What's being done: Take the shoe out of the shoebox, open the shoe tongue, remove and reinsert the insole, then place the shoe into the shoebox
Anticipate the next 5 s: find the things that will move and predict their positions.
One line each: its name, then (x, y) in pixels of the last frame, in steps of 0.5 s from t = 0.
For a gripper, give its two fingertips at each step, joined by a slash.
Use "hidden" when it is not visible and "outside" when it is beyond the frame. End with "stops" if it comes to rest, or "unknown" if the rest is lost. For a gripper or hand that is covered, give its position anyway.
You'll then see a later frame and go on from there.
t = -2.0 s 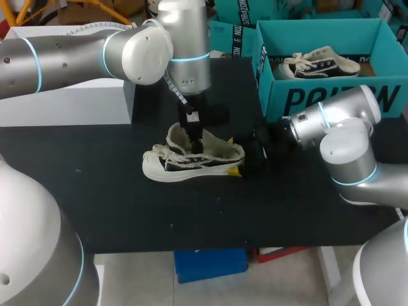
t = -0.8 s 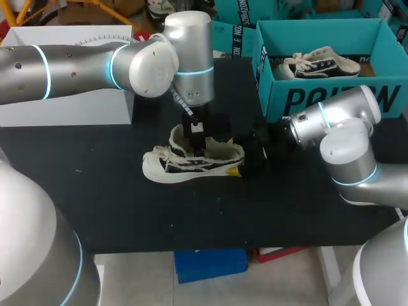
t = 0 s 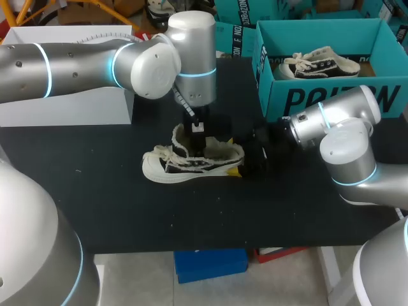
robot's left gripper: (203, 164)/(203, 169) (199, 160)/(200, 168) (195, 157)/(195, 166) (192, 151)/(192, 162) (191, 147)/(191, 159) (194, 155)/(194, 157) (194, 156)/(194, 157) (194, 154)/(194, 155) (197, 149)/(197, 150) (201, 146)/(201, 146) (202, 149)/(202, 152)

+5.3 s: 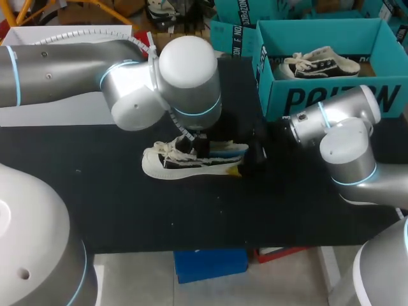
blue insole: (201, 157) (202, 157) (203, 157) (203, 156) (202, 156) (207, 150) (213, 145) (228, 129) (238, 118) (234, 124) (233, 126)
robot's left gripper: (210, 135)/(209, 151) (228, 130)/(222, 154) (238, 131)/(231, 154) (241, 134)/(236, 151) (235, 138)/(232, 149) (232, 143)/(232, 146) (237, 135)/(237, 138) (256, 115)/(255, 118) (263, 97)/(262, 100) (252, 101)/(252, 104) (248, 101)/(248, 104)

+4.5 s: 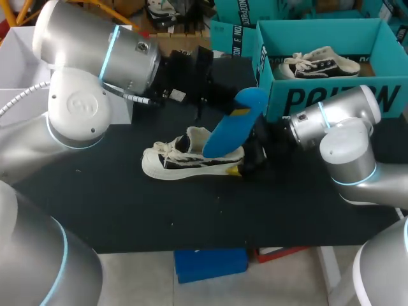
robot's left gripper: (252, 101)/(252, 104) (248, 101)/(248, 104) (232, 98)/(232, 99) (226, 92)/(226, 94) (232, 89)/(232, 91) (232, 93)/(232, 95) stops
robot's right gripper: (228, 171)/(225, 151) (228, 172)/(225, 151) (228, 172)/(225, 151) (228, 172)/(225, 151) (228, 172)/(225, 151) (228, 172)/(225, 151) (233, 169)/(229, 146) (237, 160)/(231, 137) (236, 154)/(229, 131) (231, 147)/(225, 124) (225, 149)/(219, 126)

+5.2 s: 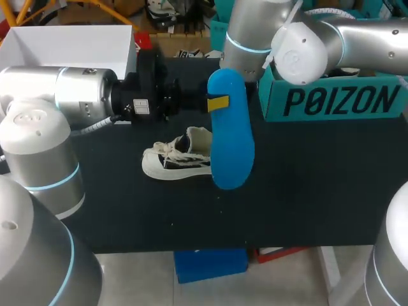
robot's right gripper: (223, 148)/(218, 126) (225, 149)/(219, 126) (230, 152)/(225, 127) (235, 155)/(231, 130) (240, 160)/(237, 134) (242, 163)/(240, 138) (241, 165)/(239, 140) (244, 162)/(241, 137) (240, 151)/(236, 129) (232, 145)/(228, 123) (219, 143)/(215, 123)

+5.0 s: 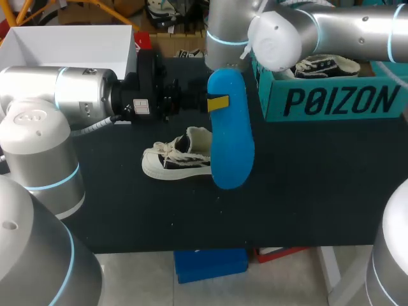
black and white canvas sneaker: (192, 157) (192, 157) (192, 157) (192, 157) (192, 153) (193, 150) (195, 144) (202, 129) (205, 119) (205, 116) (205, 124)
robot's right gripper: (219, 143)/(215, 123) (210, 148)/(207, 128) (203, 153)/(201, 133) (205, 155)/(205, 135) (205, 149)/(205, 145) (205, 147)/(205, 146) (207, 137)/(207, 137) (217, 123)/(217, 123) (219, 107)/(219, 107) (219, 112)/(219, 112) (219, 129)/(219, 129)

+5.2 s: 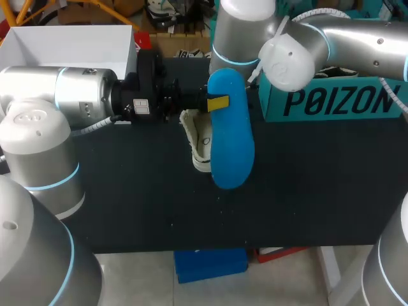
black and white canvas sneaker: (205, 129) (205, 136) (206, 138) stops
robot's right gripper: (219, 131)/(219, 131) (219, 138)/(219, 138) (217, 142)/(224, 142) (208, 141)/(236, 140) (209, 135)/(239, 135) (218, 124)/(246, 129) (222, 122)/(248, 129) (223, 119)/(248, 129) (232, 108)/(251, 122) (241, 101)/(252, 121) (248, 96)/(254, 118)

